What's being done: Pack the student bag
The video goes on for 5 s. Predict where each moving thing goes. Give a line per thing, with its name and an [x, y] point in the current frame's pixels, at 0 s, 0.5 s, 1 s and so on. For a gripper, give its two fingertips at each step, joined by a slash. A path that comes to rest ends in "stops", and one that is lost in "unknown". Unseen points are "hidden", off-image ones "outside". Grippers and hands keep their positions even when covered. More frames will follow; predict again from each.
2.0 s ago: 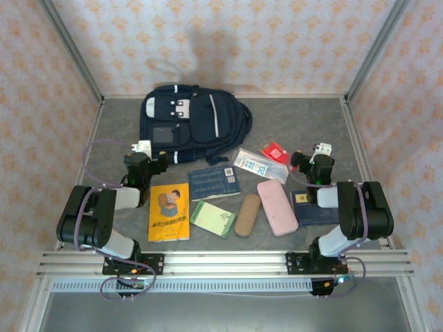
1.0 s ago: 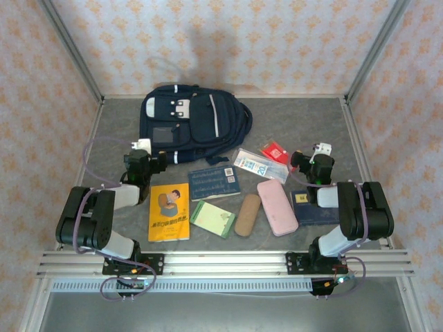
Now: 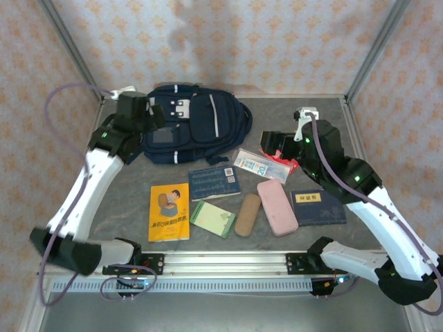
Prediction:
navy backpack: [194, 124] [194, 124] [194, 124] [196, 125] [198, 126] [200, 127] [200, 138] [207, 139] [221, 124] [244, 102] [251, 123]
robot's left gripper: [125, 120]/[154, 111] [177, 121]/[196, 116] [204, 123]/[222, 121] [215, 123]/[223, 122] [216, 114]/[216, 114] [207, 107]/[207, 107] [209, 120]/[209, 120] [210, 124]/[210, 124] [189, 103]/[204, 103] [181, 140]/[196, 133] [214, 131]/[232, 120]
robot's right gripper: [266, 133]/[293, 133] [268, 155]/[290, 156] [273, 158]/[293, 159] [275, 167]/[287, 167] [271, 161]/[285, 162] [260, 123]/[281, 133] [243, 110]/[262, 124] [243, 124]/[243, 124] [253, 97]/[254, 97] [268, 61]/[268, 61] [293, 95]/[293, 95]

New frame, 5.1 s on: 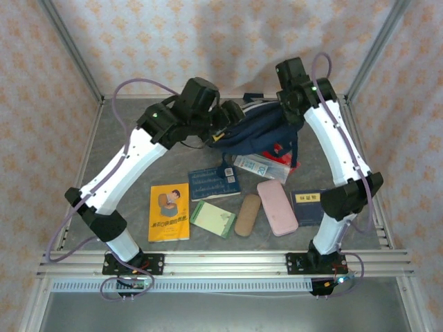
navy backpack: [252, 127] [248, 130] [244, 130] [244, 130] [241, 129] [237, 126] [229, 123] [225, 125] [226, 127] [228, 129] [230, 147]
robot's left gripper: [222, 131]/[239, 116] [244, 165]/[257, 144] [257, 156]/[267, 134] [250, 166]/[262, 145] [239, 154]/[247, 140] [233, 143]/[233, 143] [201, 133]/[201, 133] [200, 136]/[200, 136] [195, 130]/[195, 130] [176, 127]/[189, 122] [207, 168]/[221, 163]
robot's right gripper: [291, 107]/[291, 107] [287, 117]/[287, 118] [281, 123]/[281, 123] [281, 124]/[281, 124] [277, 125]/[277, 125] [273, 116]/[273, 126] [279, 110]/[289, 128] [260, 129]/[270, 144] [261, 128]/[262, 130] [267, 130]/[268, 132] [264, 137]/[265, 140]

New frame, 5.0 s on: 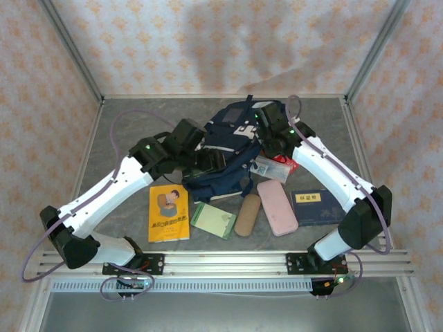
robot's left gripper: [206, 168]/[221, 163] [235, 175]/[248, 173] [236, 169]/[247, 169] [237, 167]/[241, 168] [236, 167]/[237, 167] [229, 170]/[229, 170] [209, 173]/[209, 173] [189, 183]/[189, 183] [217, 185]/[231, 189] [224, 178]/[236, 181] [224, 177]/[230, 178]
robot's right gripper: [264, 137]/[265, 140] [263, 136]/[264, 138] [262, 135]/[263, 138] [260, 134]/[261, 137] [261, 135]/[262, 138] [264, 135]/[265, 138] [269, 136]/[269, 139] [278, 138]/[279, 141] [276, 134]/[276, 136] stops

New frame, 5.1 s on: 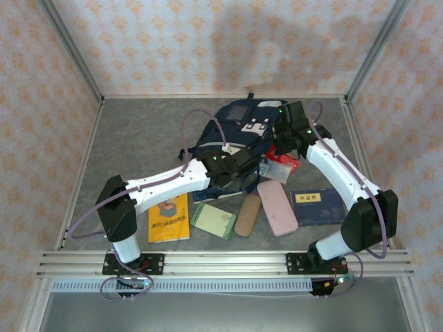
navy backpack: [237, 145] [237, 145] [237, 145] [237, 146] [239, 147] [242, 149] [246, 151] [247, 152] [246, 151] [247, 151] [250, 147]
robot's left gripper: [223, 177]/[229, 178] [225, 180]/[226, 180] [215, 181]/[215, 181] [200, 183]/[200, 183] [201, 184]/[201, 184] [220, 175]/[220, 175] [237, 175]/[237, 175] [243, 179]/[243, 179] [243, 178]/[243, 178] [225, 179]/[225, 179] [217, 169]/[217, 169]
robot's right gripper: [275, 134]/[276, 137] [275, 135]/[275, 138] [277, 138]/[278, 140] [278, 138]/[279, 140] [279, 133]/[283, 141] [276, 143]/[283, 153] [265, 169]/[273, 185] [271, 160]/[276, 174] [273, 164]/[274, 164] [277, 159]/[277, 159] [279, 139]/[281, 142]

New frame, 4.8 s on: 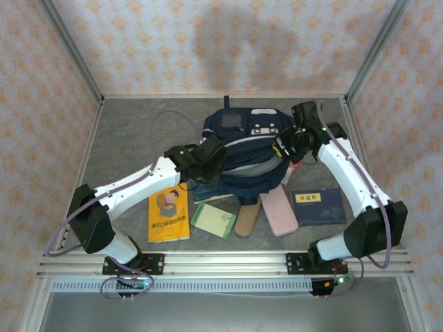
navy backpack: [248, 151] [254, 141] [254, 143] [255, 143] [255, 142] [255, 142] [255, 142] [255, 143] [254, 144] [233, 144] [207, 144]
robot's left gripper: [211, 175]/[211, 175] [240, 166]/[240, 166] [246, 169]/[246, 169] [249, 168]/[249, 168] [249, 168]/[249, 168] [242, 169]/[242, 169] [223, 159]/[223, 159] [211, 149]/[211, 149] [188, 132]/[203, 129] [144, 144]/[163, 137] [137, 145]/[157, 140]
robot's right gripper: [278, 149]/[278, 150] [283, 121]/[292, 135] [289, 141]/[296, 155] [275, 159]/[279, 169] [271, 162]/[273, 168] [274, 163]/[274, 163] [276, 154]/[276, 154] [275, 147]/[275, 147] [267, 131]/[267, 131] [223, 109]/[223, 109] [200, 119]/[200, 119]

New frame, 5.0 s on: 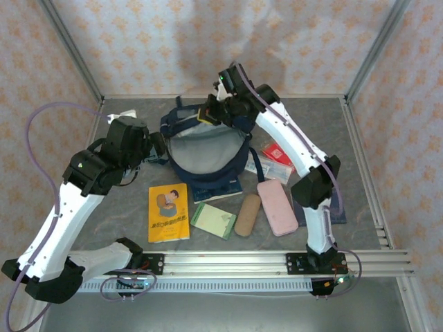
navy backpack: [207, 144] [219, 147] [221, 143] [221, 142] [217, 137] [210, 141] [202, 147] [197, 151] [197, 152] [197, 151] [195, 147]
brown glasses case: [248, 215] [248, 215] [248, 215] [248, 215] [248, 215] [248, 215] [248, 215] [247, 215] [246, 216] [246, 211] [239, 171]
robot's left gripper: [137, 145]/[157, 140] [186, 144]/[202, 152] [212, 138]/[222, 148] [219, 133]/[219, 133] [212, 113]/[212, 113] [194, 118]/[194, 118] [188, 130]/[188, 130] [190, 130]/[191, 130] [192, 133]/[192, 133] [191, 132]/[191, 132] [190, 129]/[190, 129]
robot's right gripper: [200, 118]/[200, 118] [223, 134]/[224, 134] [225, 130]/[225, 130] [236, 119]/[244, 129] [260, 154]/[271, 160] [248, 161]/[260, 166] [250, 169]/[270, 174] [247, 201]/[266, 207] [240, 201]/[257, 211] [244, 203]/[257, 209] [239, 155]/[251, 164]

